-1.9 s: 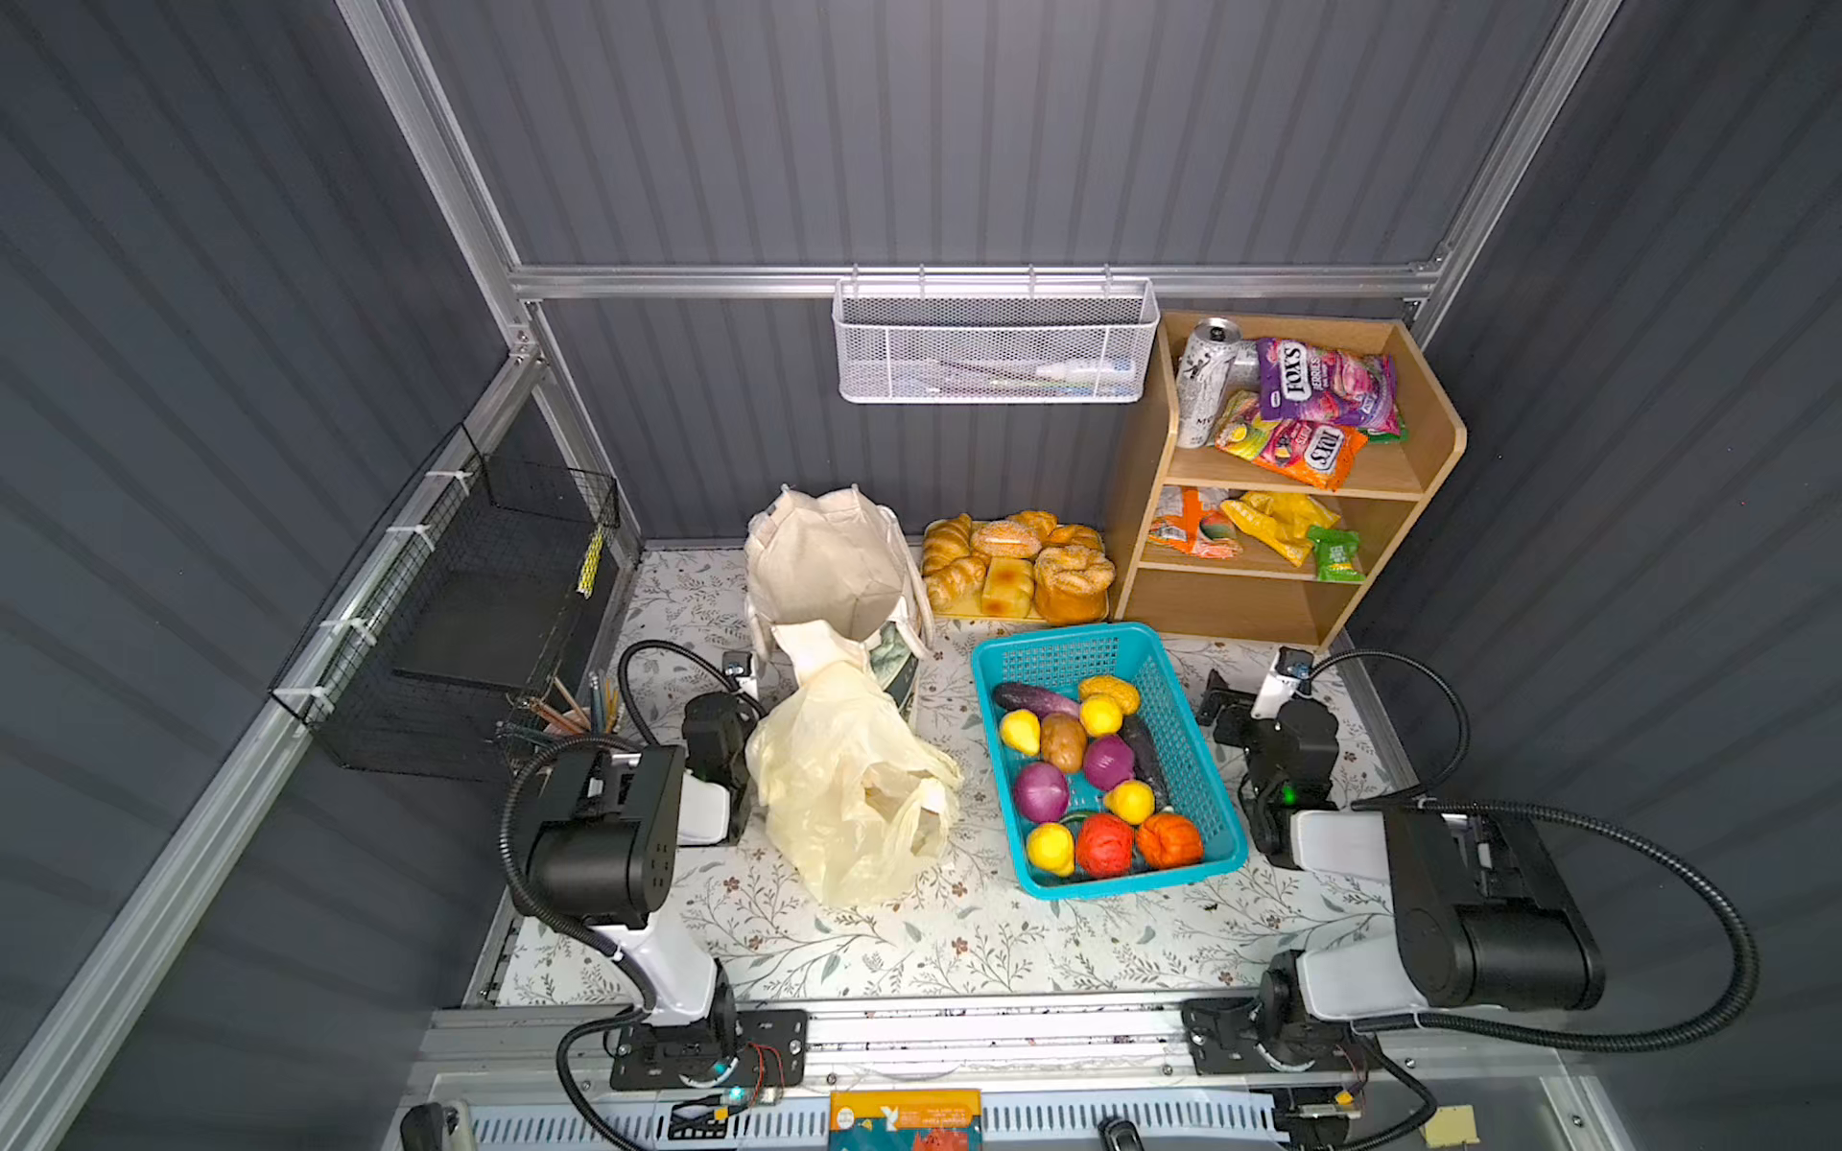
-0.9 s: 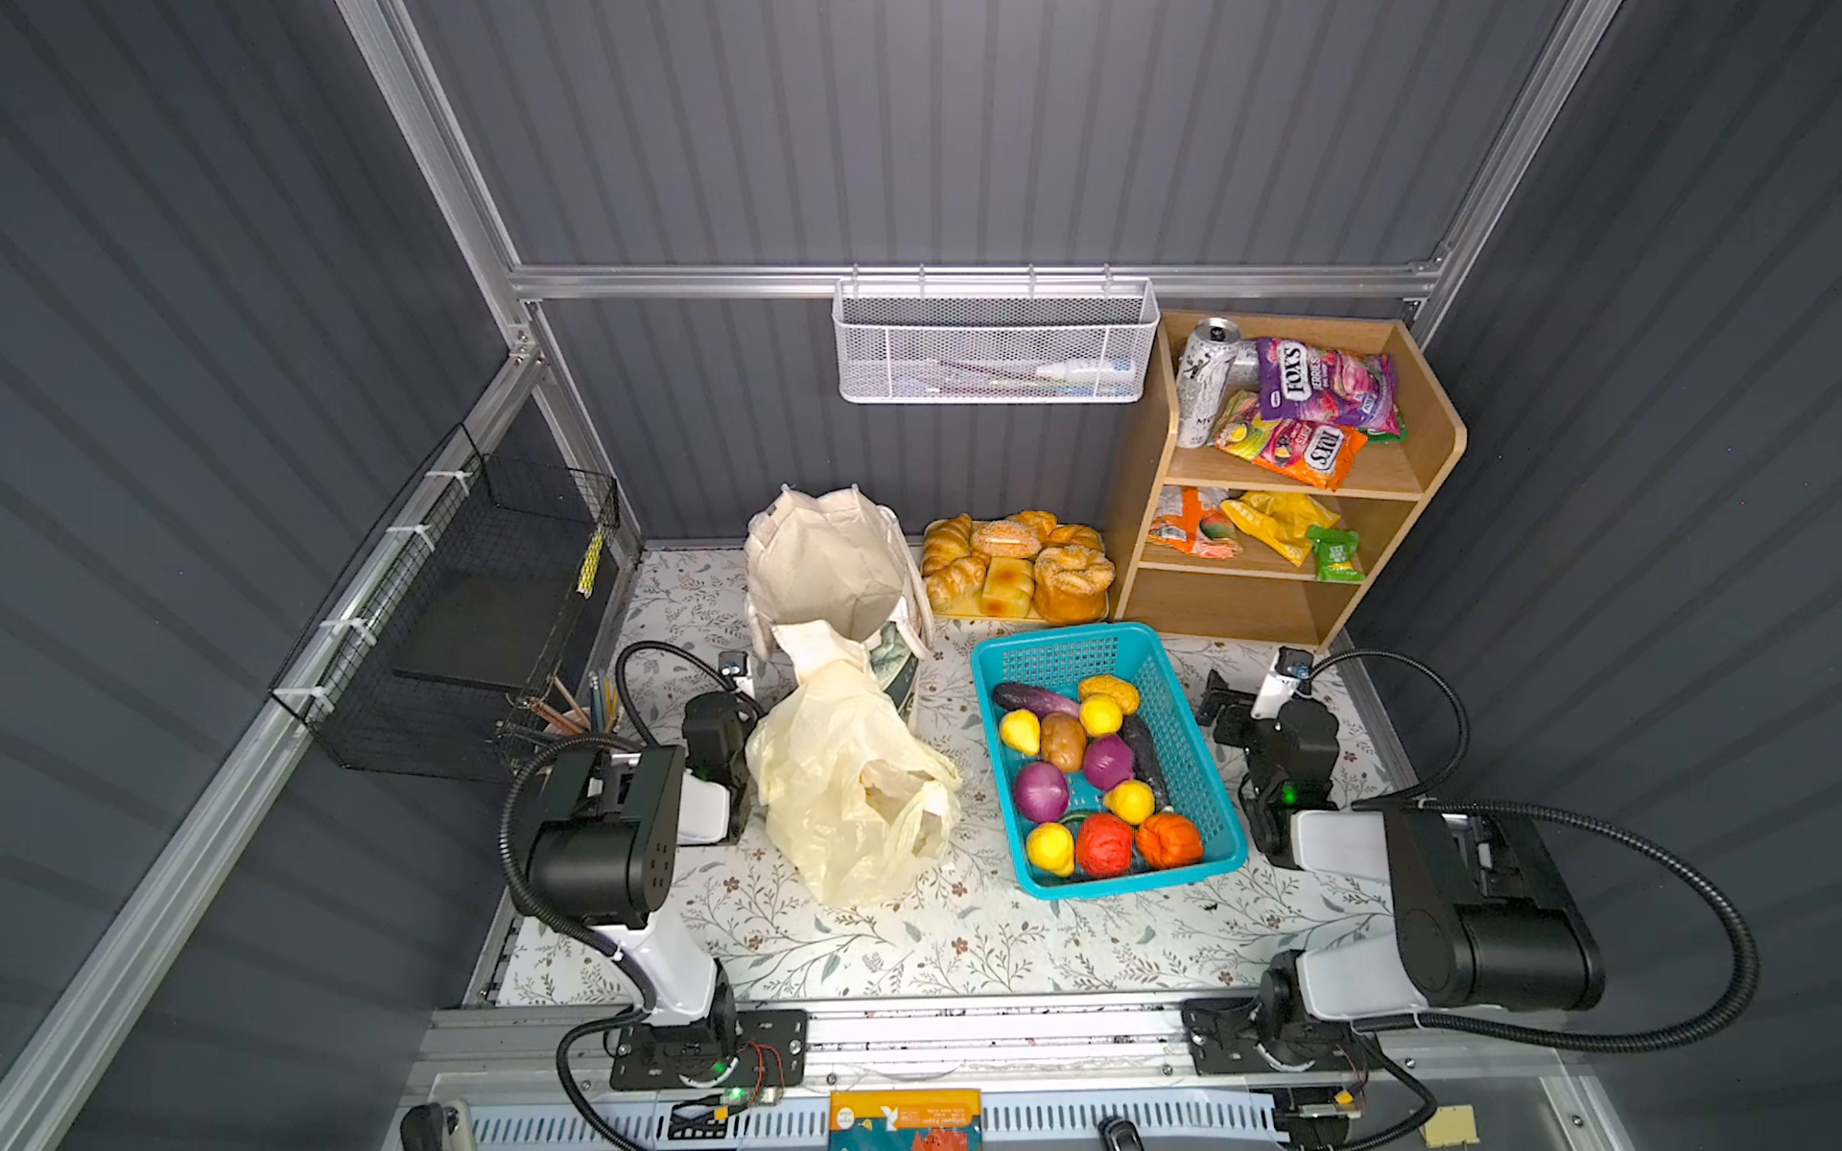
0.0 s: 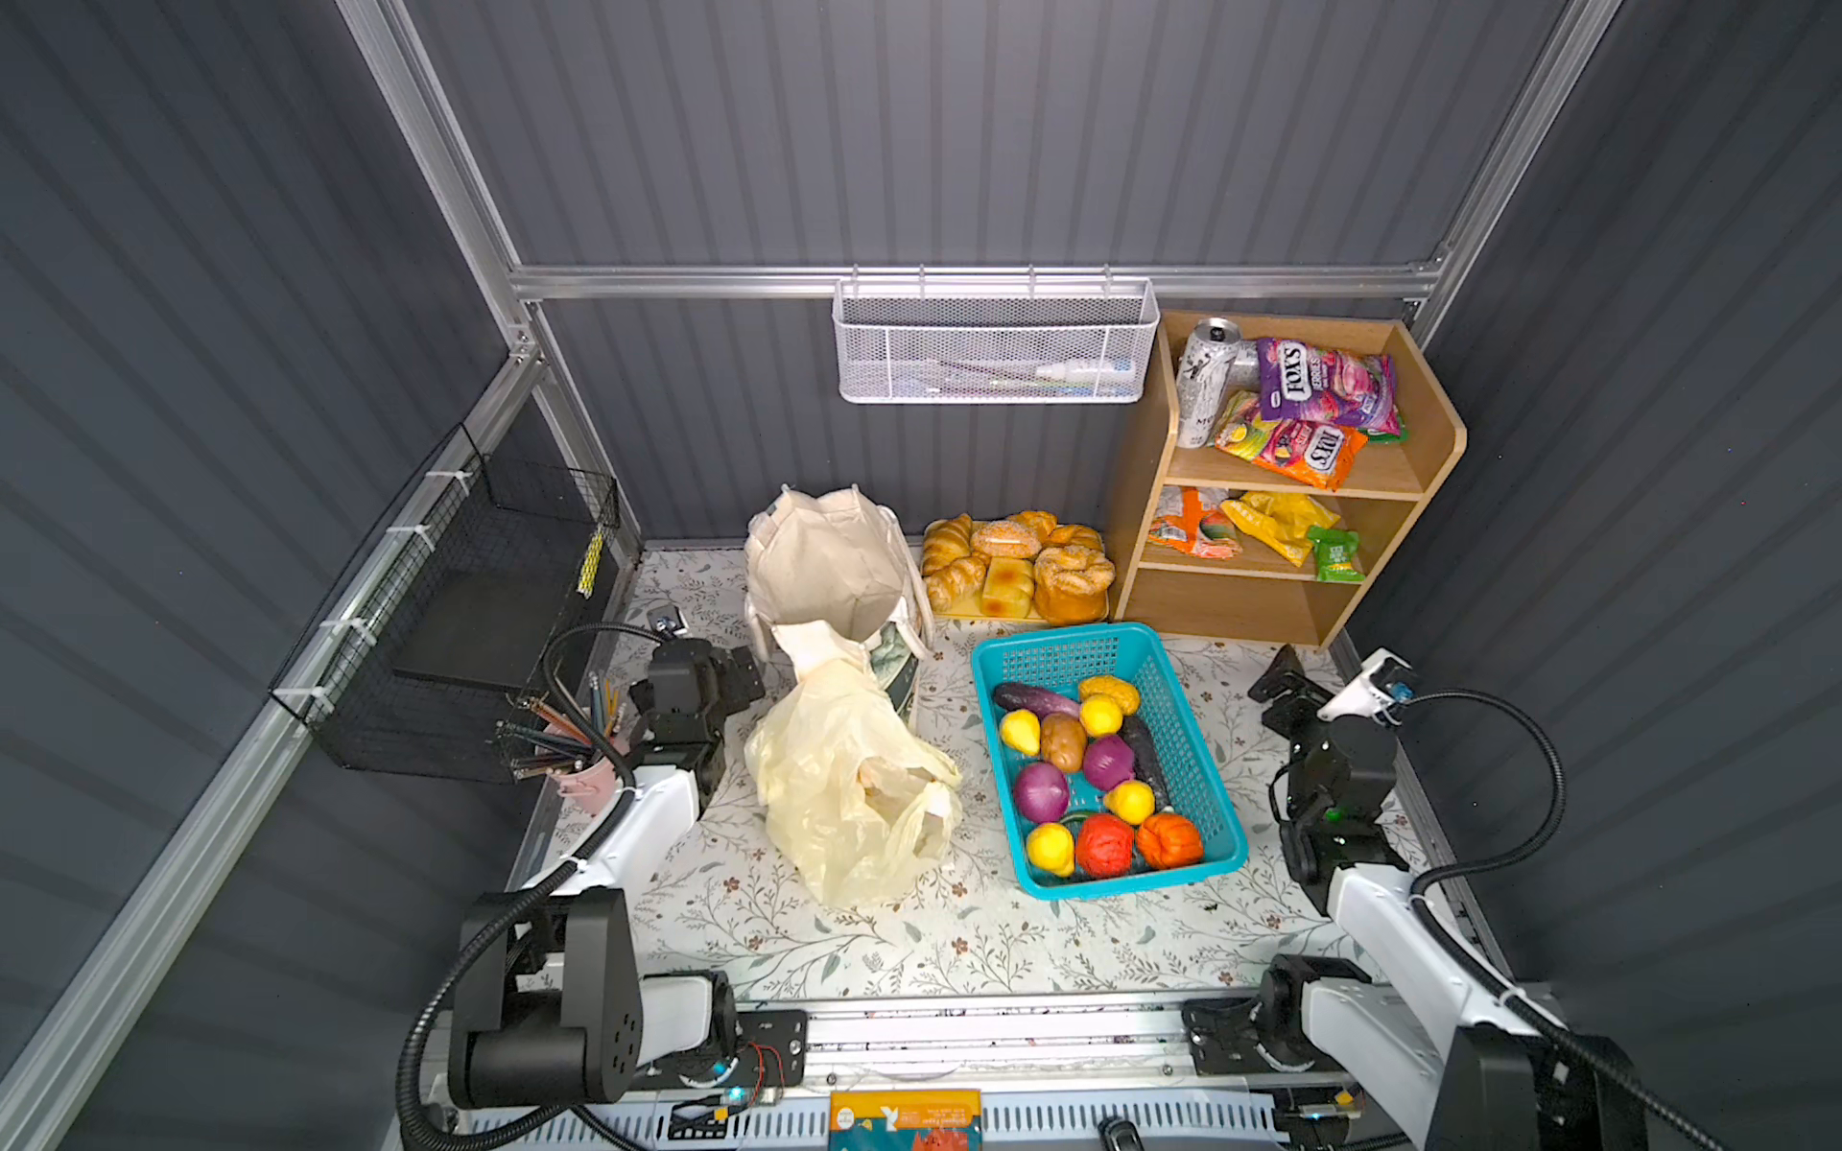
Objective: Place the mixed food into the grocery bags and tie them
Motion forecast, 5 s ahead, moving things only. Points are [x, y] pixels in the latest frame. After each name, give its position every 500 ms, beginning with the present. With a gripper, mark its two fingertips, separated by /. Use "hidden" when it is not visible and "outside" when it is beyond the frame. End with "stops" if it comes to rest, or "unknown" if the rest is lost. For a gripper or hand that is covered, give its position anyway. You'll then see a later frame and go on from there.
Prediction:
beige canvas tote bag: [838, 590] [838, 590] [839, 590] [841, 591] [843, 592] [855, 611] [867, 633] stops
pale yellow plastic bag: [849, 780] [849, 780] [849, 780] [851, 780] [852, 780] [858, 807] [865, 840] stops
robot's left gripper: [667, 678]/[736, 654] [656, 657]/[731, 625] [702, 559]/[768, 529] [716, 591]/[775, 571] [746, 586]/[783, 575] [765, 593]/[765, 593] [765, 623]/[766, 623] [764, 619]/[764, 619] [766, 615]/[767, 615] stops
robot's right gripper: [1288, 648]/[1355, 688] [1237, 604]/[1287, 632] [993, 473]/[1042, 480] [905, 541]/[954, 545] [873, 554]/[911, 557] [944, 581]/[945, 581] [949, 611]/[955, 611] [1083, 504]/[1143, 519] [1315, 567]/[1349, 617] [1376, 452]/[1379, 499] [1347, 439]/[1350, 478]

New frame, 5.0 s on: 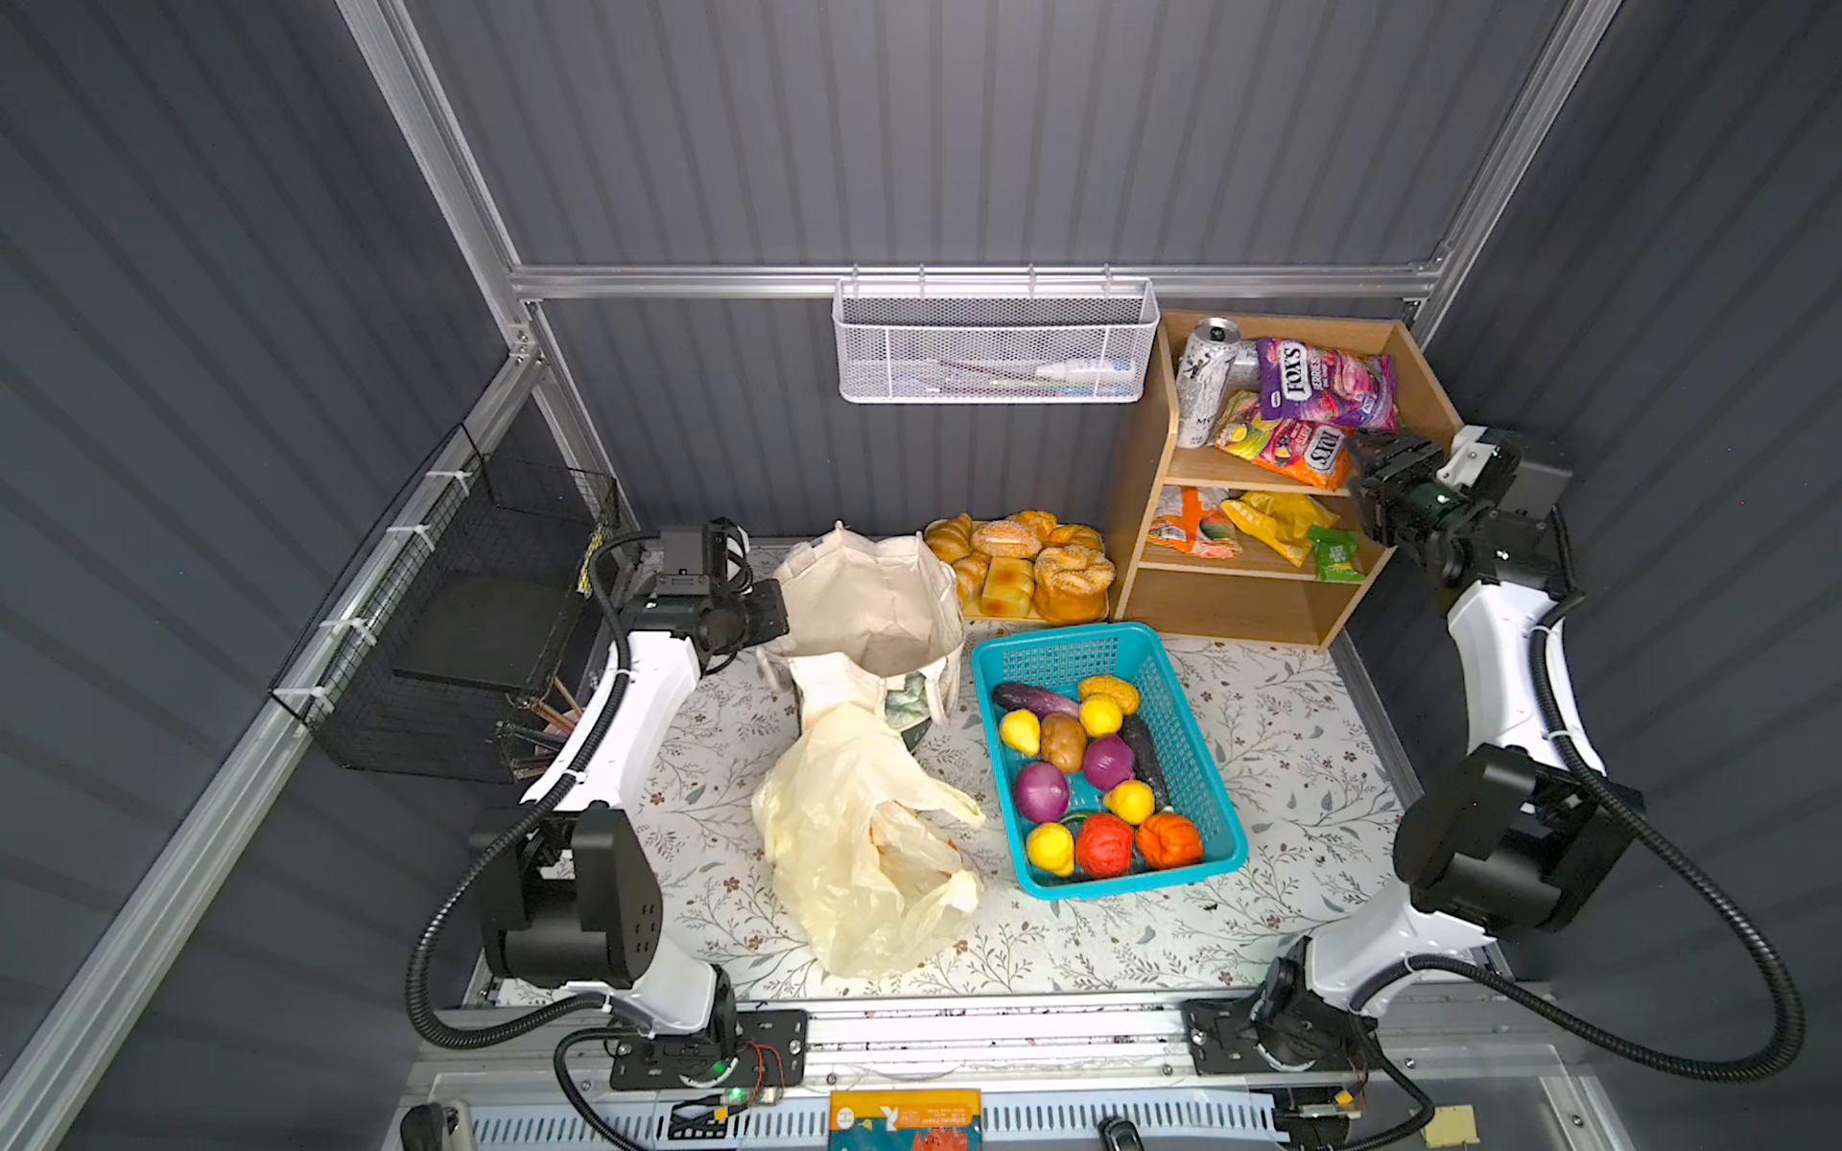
orange candy packet: [1289, 443] [1289, 443] [1282, 440] [1272, 449] [1210, 443] [930, 548] [897, 631] [912, 639] stops
robot's right gripper: [1344, 440]/[1348, 479] [1327, 434]/[1333, 472] [1312, 434]/[1313, 441] [1323, 443]/[1322, 447] [1228, 419]/[1228, 421] [927, 530]/[929, 531] [915, 557]/[941, 566] [1288, 399]/[1312, 433] [1318, 399]/[1338, 445] stops

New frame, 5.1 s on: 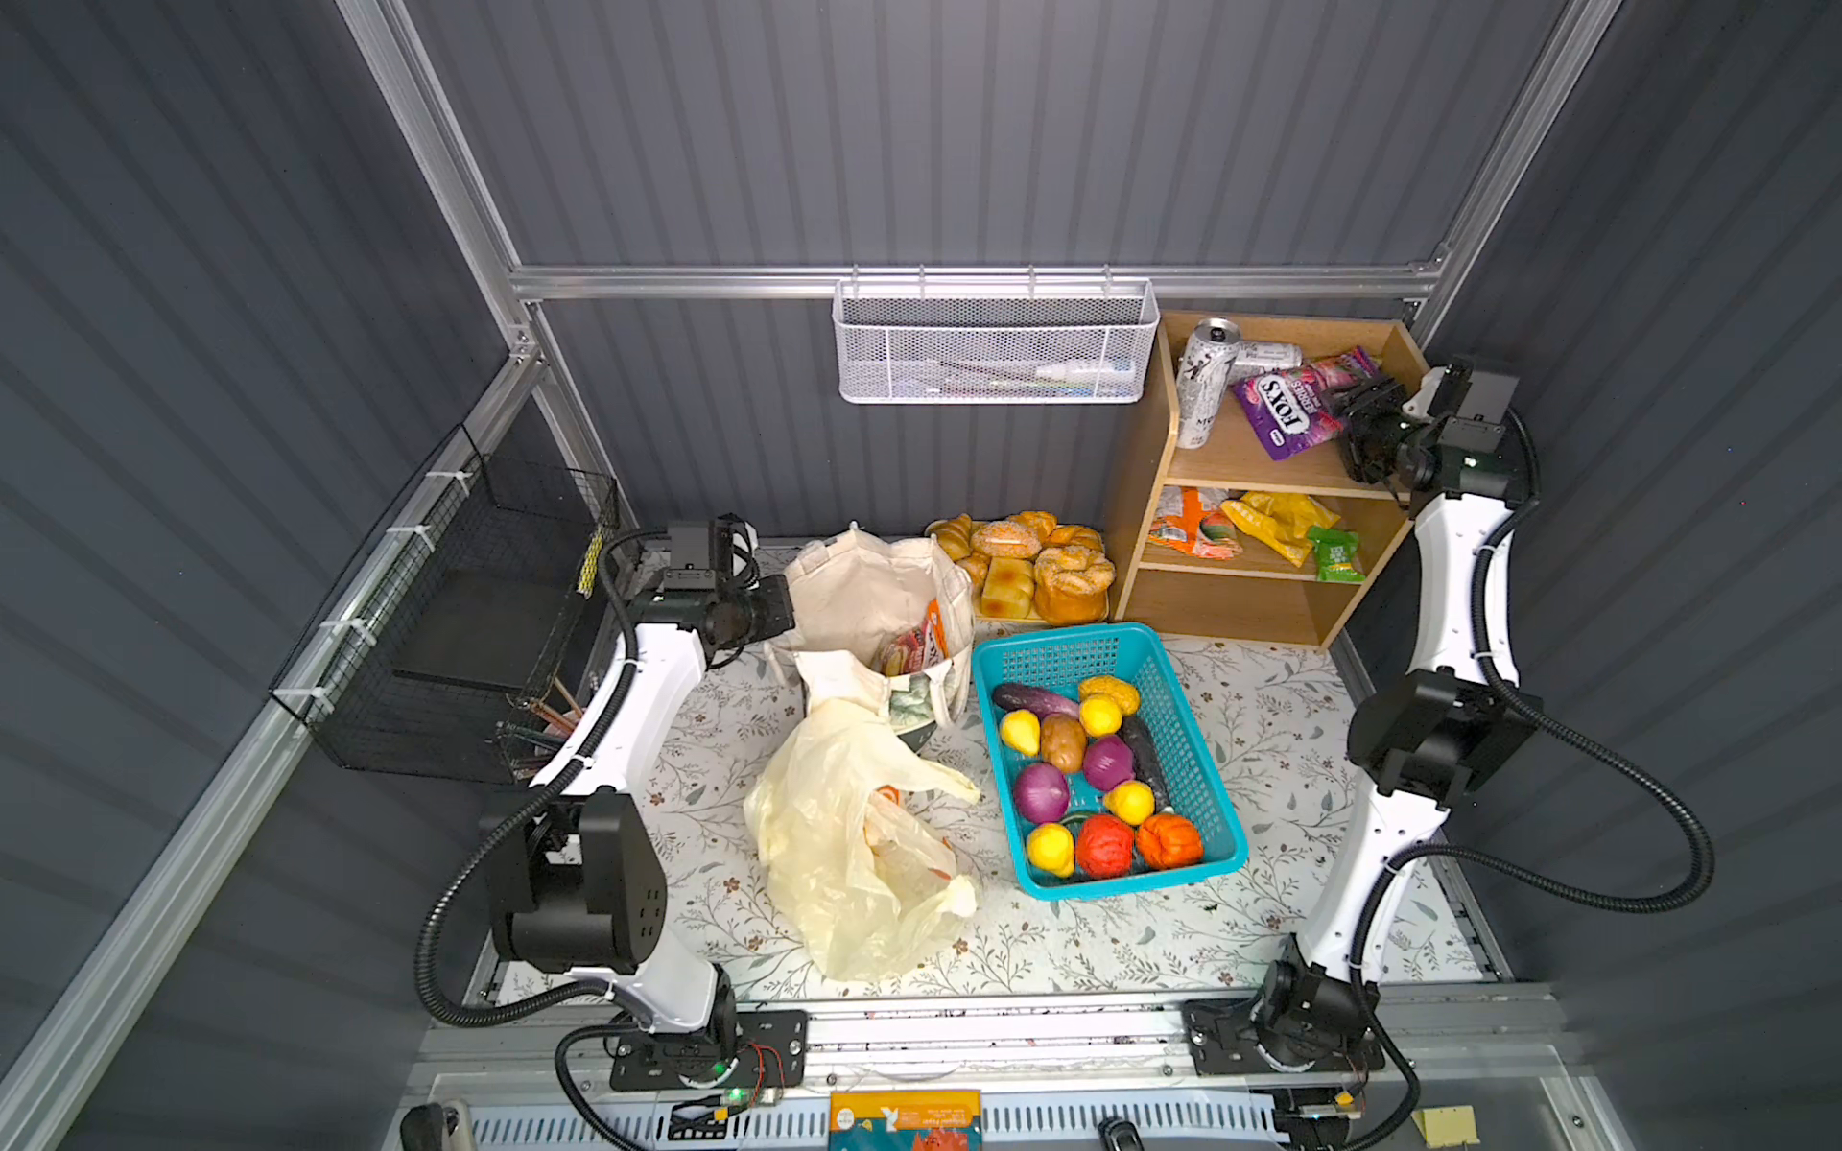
beige canvas tote bag: [872, 627] [873, 627] [875, 627] [875, 627] [875, 627] [875, 627] [875, 627] [875, 627] [874, 620] [868, 610] [848, 592]
pale yellow plastic bag: [855, 837] [855, 837] [855, 837] [855, 837] [852, 837] [852, 837] [849, 837] [849, 837] [845, 833] [837, 827] [825, 810]
purple candy packet: [1309, 400] [1315, 391] [1330, 386] [1330, 417] [1004, 504] [914, 585] [889, 636] [897, 647] [897, 643] [891, 638] [873, 621]
robot's left gripper: [785, 609]/[786, 609] [785, 608]/[785, 608] [786, 606]/[786, 606] [785, 607]/[786, 607] [788, 602]/[789, 602] [790, 602]/[791, 602] [791, 602]/[791, 602] [789, 602]/[790, 602] [790, 590]/[790, 590] [787, 576]/[788, 576] [756, 548]/[756, 548]
robot's right gripper: [1321, 393]/[1333, 432] [1312, 410]/[1312, 414] [1352, 374]/[1353, 379] [1351, 417]/[1352, 421] [1020, 496]/[1022, 497] [885, 589]/[889, 589] [867, 553]/[904, 551] [931, 513]/[993, 508] [963, 587]/[1014, 586] [945, 618]/[946, 618] [911, 585]/[912, 585]

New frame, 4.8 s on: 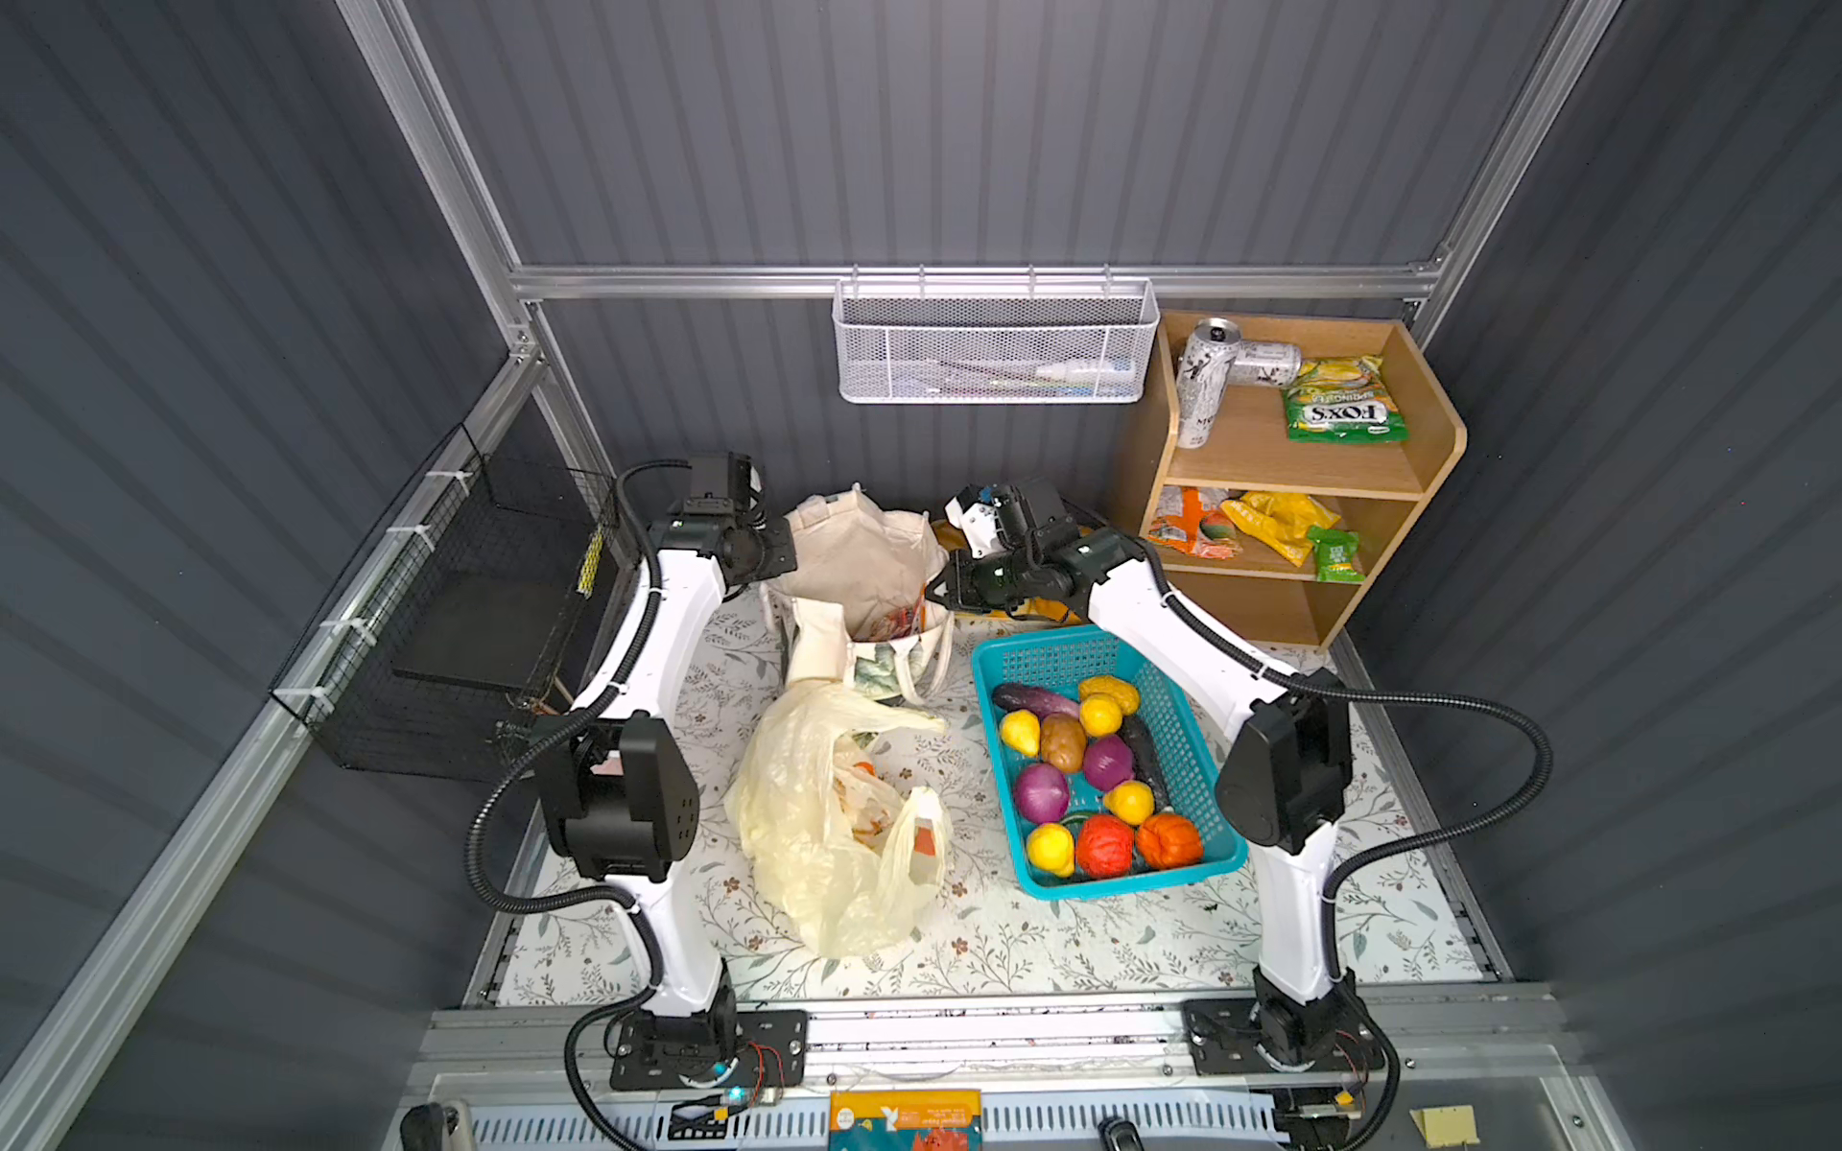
beige canvas tote bag: [855, 593] [837, 590] [828, 588] [826, 587] [826, 587] [826, 587] [826, 587] [824, 593] stops
pale yellow plastic bag: [829, 817] [820, 799] [815, 796] [815, 797] [815, 797] [815, 799] [828, 792] [874, 776] [943, 750] [988, 734] [994, 734]
teal basket of produce: [1102, 760] [1102, 760] [1102, 760] [1102, 760] [1134, 749] [1166, 741] [1177, 740] [1203, 749] [1235, 760] stops
purple onion: [1042, 791] [1042, 791] [1042, 791] [1042, 791] [1072, 765] [1103, 744] [1114, 740] [1137, 752] [1166, 767] stops
robot's left gripper: [771, 554]/[772, 554] [741, 551]/[741, 550] [698, 515]/[767, 501] [730, 526]/[804, 512] [771, 648]/[845, 639] [793, 693]/[862, 687] [862, 708]/[862, 708] [952, 667]/[952, 667] [1020, 637]/[1020, 637] [1059, 614]/[1059, 614] [1067, 604]/[1083, 605]
robot's right gripper: [925, 593]/[926, 593] [895, 576]/[907, 579] [931, 547]/[971, 554] [1069, 659]/[1116, 676] [1131, 691]/[1179, 716] [1204, 689]/[1249, 725] [1157, 681]/[1200, 710] [1211, 722]/[1255, 764] [1239, 699]/[1269, 744] [1103, 648]/[1141, 660] [1039, 642]/[1066, 646]

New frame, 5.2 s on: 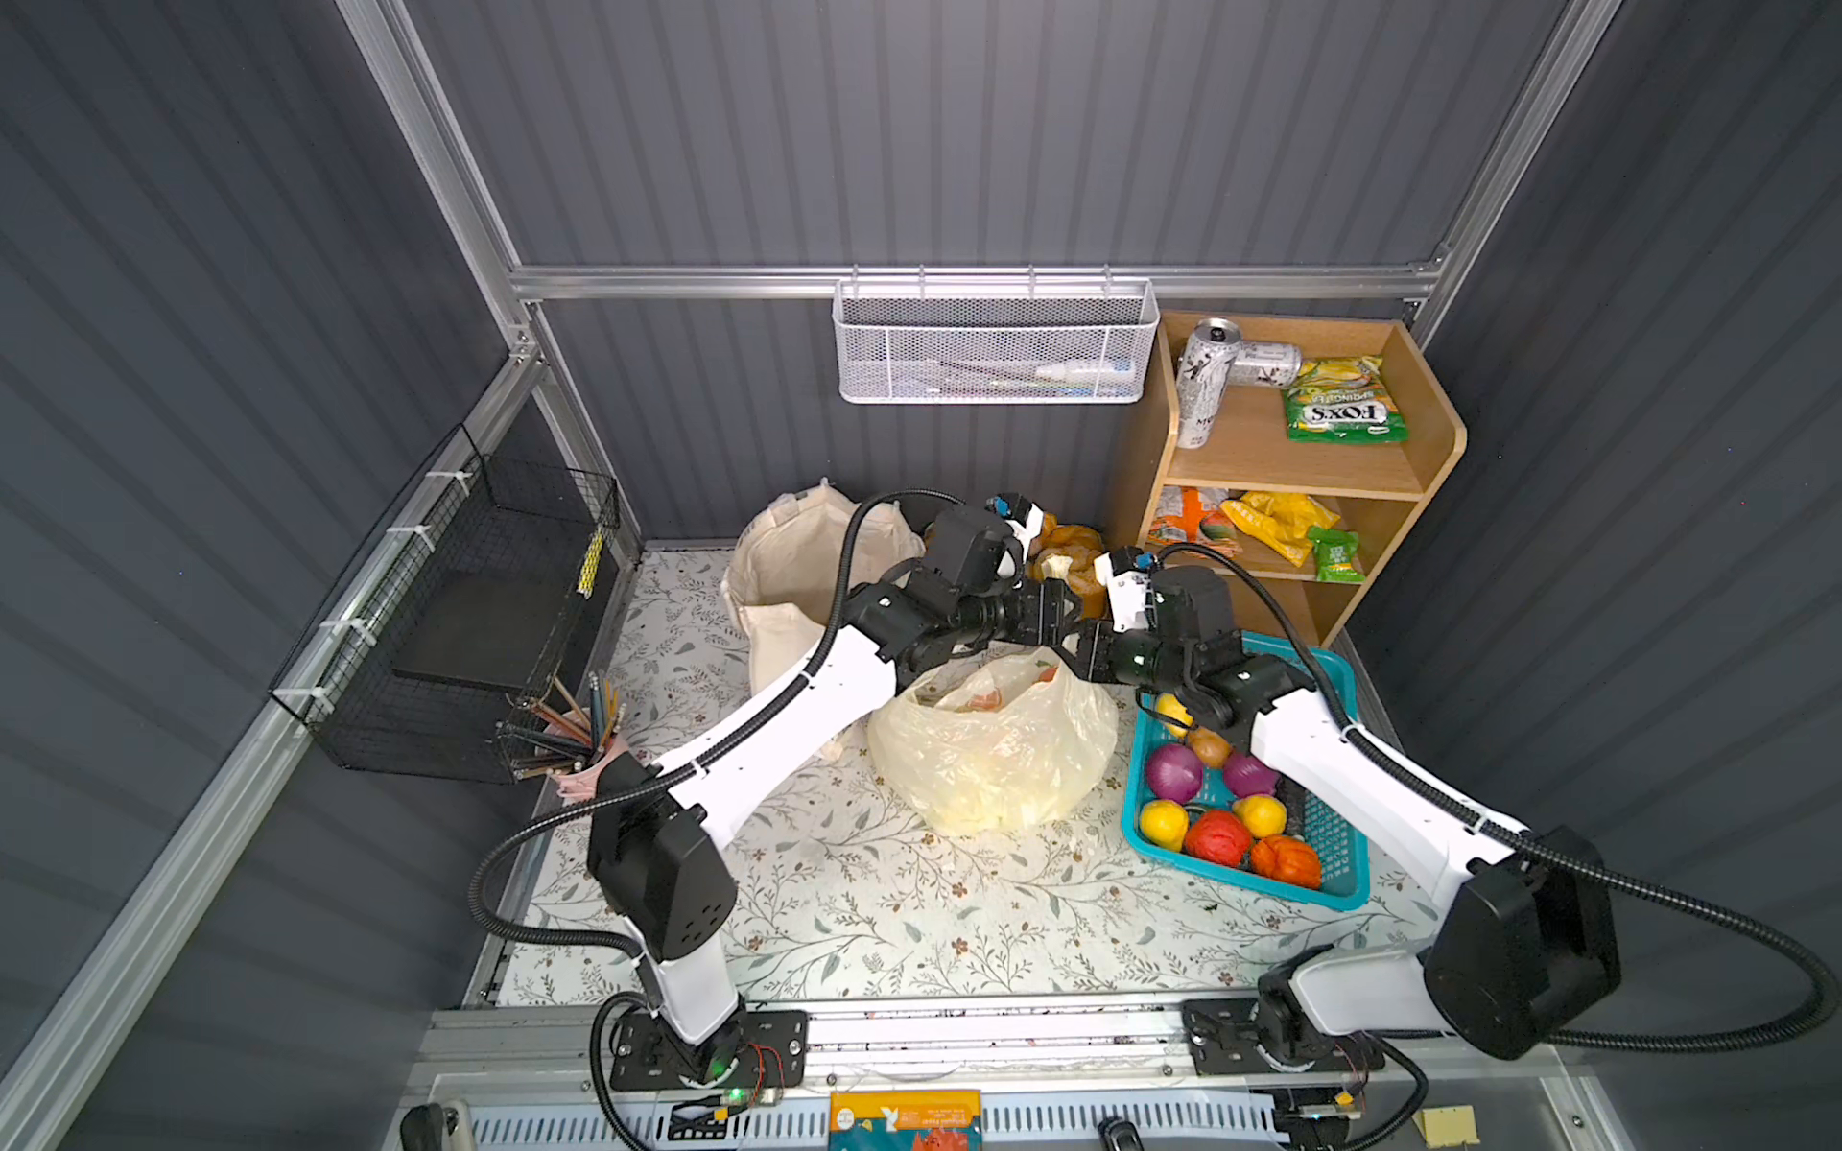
pale yellow plastic bag: [993, 734] [997, 745] [999, 742] [999, 733] [1001, 709] [991, 676] [990, 687] [1001, 699] stops
robot's left gripper: [1029, 597]/[1076, 603] [892, 606]/[955, 618] [941, 639]/[992, 664] [979, 667]/[1012, 683] [1000, 640]/[1000, 640] [990, 627]/[990, 627] [997, 618]/[997, 618] [1009, 628]/[1009, 628] [1012, 650]/[1012, 650] stops
robot's right gripper: [1048, 638]/[1059, 639] [1059, 656]/[1060, 656] [1056, 648]/[1057, 647] [1056, 648]/[1057, 647] [1076, 643]/[1090, 639] [1131, 653]/[1168, 655] [1172, 740]/[1221, 763] [1154, 764]/[1204, 791] [1148, 758]/[1193, 782] [1161, 747]/[1203, 770] [1149, 755]/[1190, 779]

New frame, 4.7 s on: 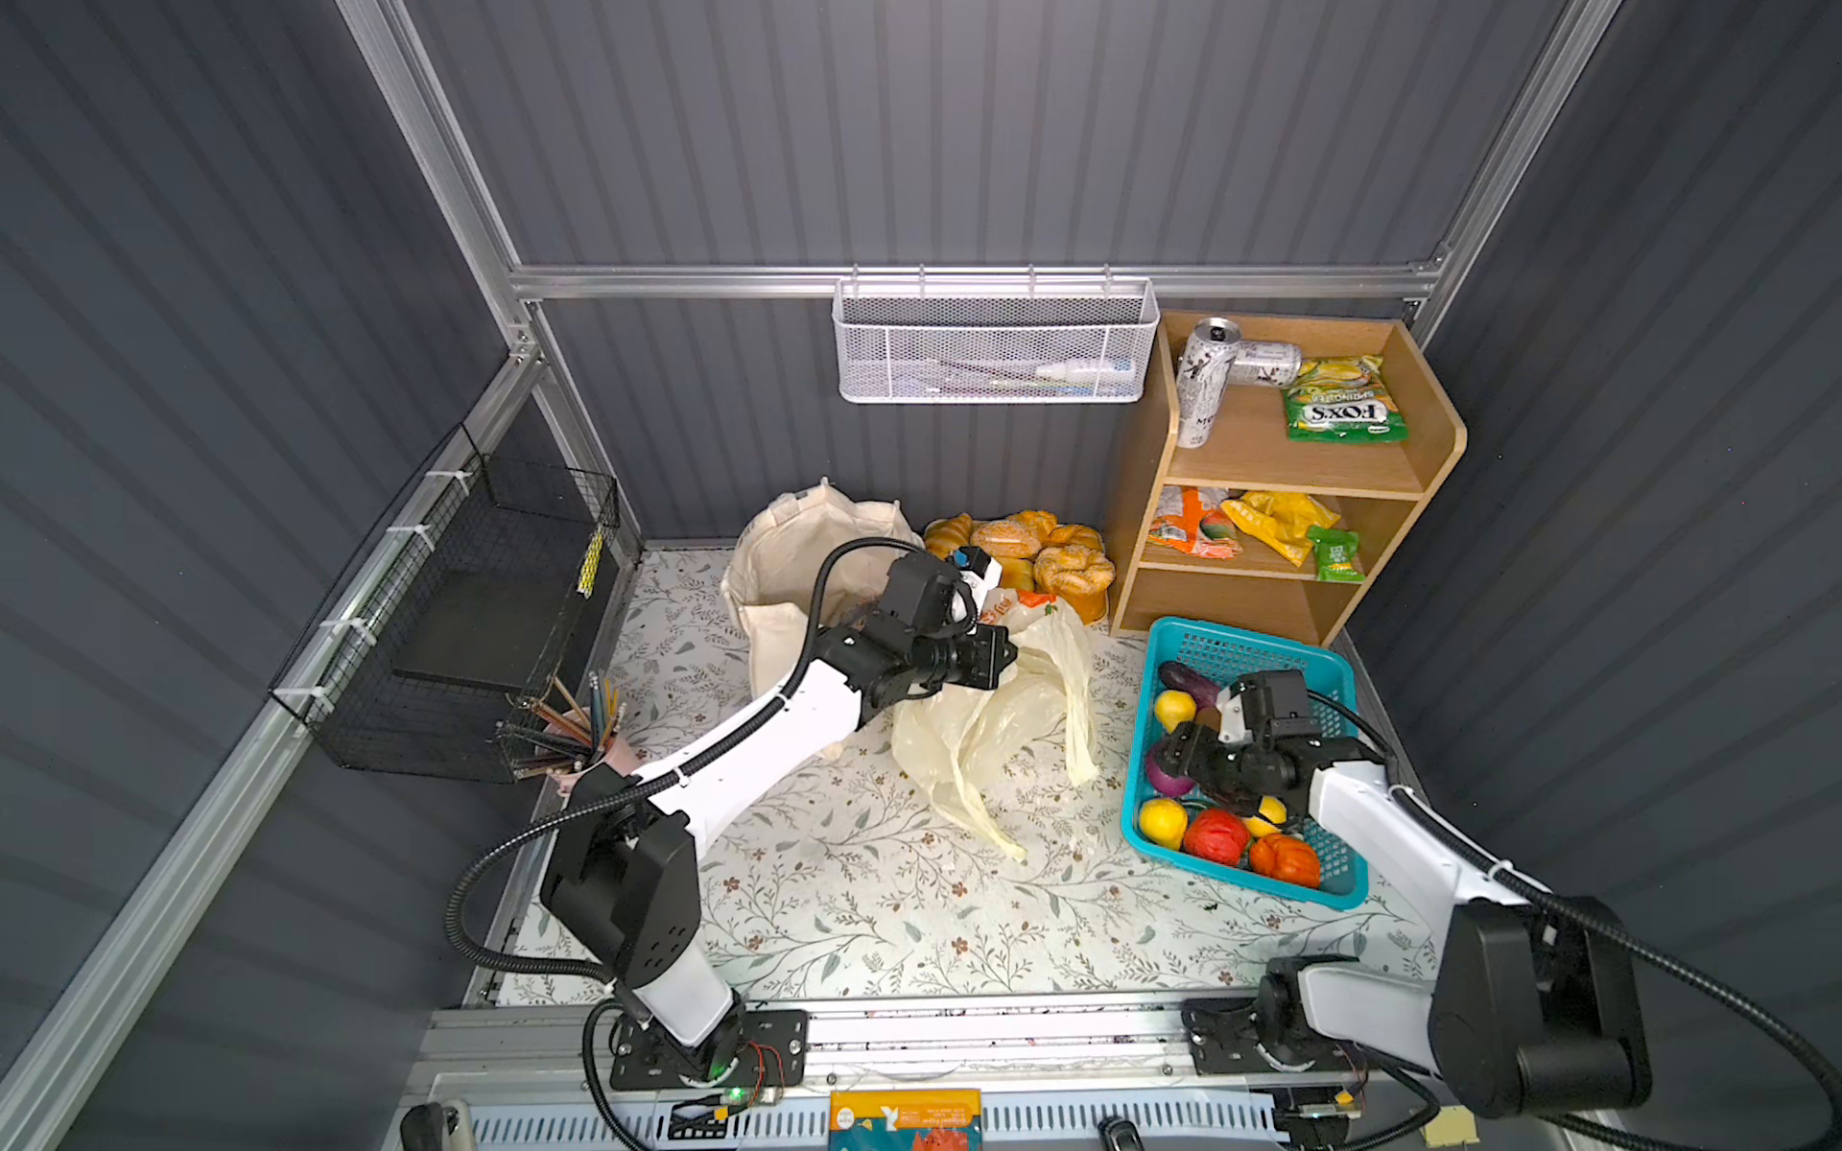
pale yellow plastic bag: [993, 708] [991, 708] [990, 710] [990, 711] [990, 711] [999, 721] [1027, 735] [1044, 733] [1035, 730] [1026, 728] [1020, 725]
purple onion: [1169, 768] [1171, 752] [1173, 747] [1173, 746] [1179, 737] [1156, 727] [1095, 726] [1071, 728] hidden hidden hidden
robot's left gripper: [1016, 654]/[1016, 654] [1018, 658]/[1018, 658] [1020, 659]/[1020, 659] [1021, 657]/[1021, 657] [1022, 658]/[1022, 658] [1027, 658]/[1027, 658] [1070, 659]/[1070, 659] [1063, 680]/[1063, 680] stops
robot's right gripper: [1156, 757]/[1202, 783] [1148, 753]/[1187, 777] [1164, 726]/[1209, 758] [1151, 727]/[1190, 760] [1157, 723]/[1195, 755] [1162, 704]/[1198, 729] [1066, 715]/[1102, 728] [1035, 718]/[1081, 730] [994, 731]/[1038, 738] [1012, 711]/[1050, 725] [990, 712]/[1033, 732]

